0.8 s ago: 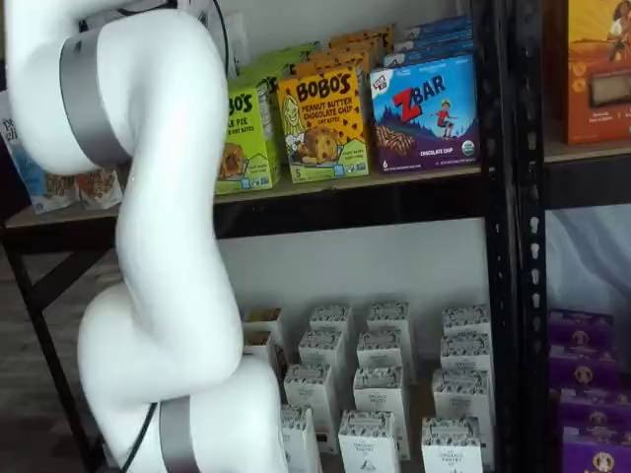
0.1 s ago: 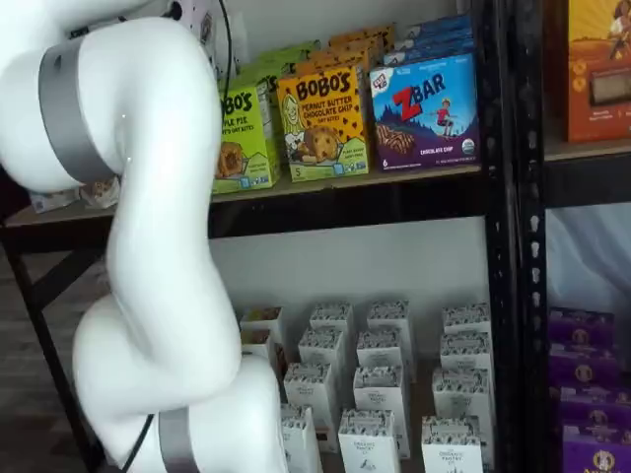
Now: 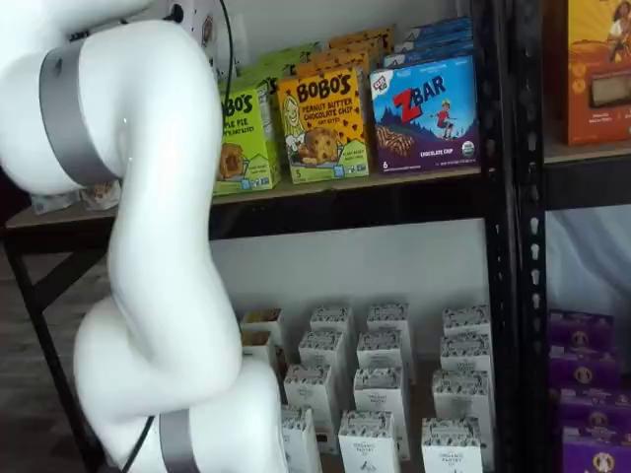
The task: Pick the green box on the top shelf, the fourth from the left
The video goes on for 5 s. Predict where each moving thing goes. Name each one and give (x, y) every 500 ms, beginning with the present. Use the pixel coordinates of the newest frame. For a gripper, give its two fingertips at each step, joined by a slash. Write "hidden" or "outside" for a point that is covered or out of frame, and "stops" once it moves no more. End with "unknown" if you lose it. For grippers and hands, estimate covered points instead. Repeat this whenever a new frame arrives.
white gripper with black fingers: (194, 131)/(203, 118) (198, 123)/(207, 111) (207, 115)/(215, 106) (217, 111)/(224, 102) (224, 109)/(231, 102) (228, 112)/(235, 105) (230, 117)/(237, 110) (230, 121)/(237, 115) stops

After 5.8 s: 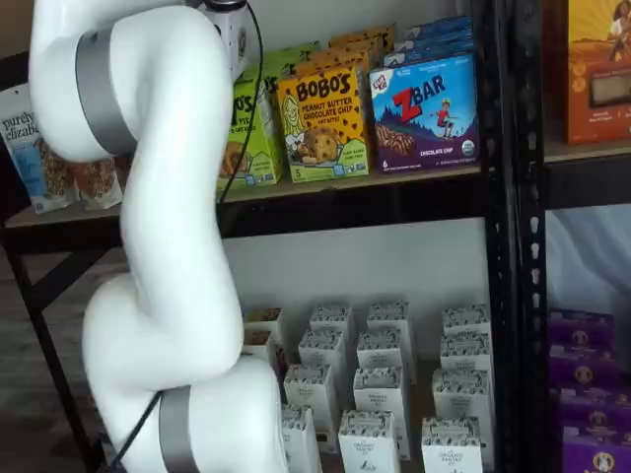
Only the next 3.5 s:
green Bobo's apple pie box: (239, 136) (239, 135) (239, 136) (239, 140) (239, 145) (239, 154) (241, 165) (242, 171)
white gripper with black fingers: (229, 119)/(235, 114) (227, 116)/(233, 112) (225, 117)/(232, 112) (224, 121)/(232, 115) (225, 127)/(232, 120) (227, 136)/(234, 129) (228, 148)/(235, 139) (229, 155)/(236, 146)

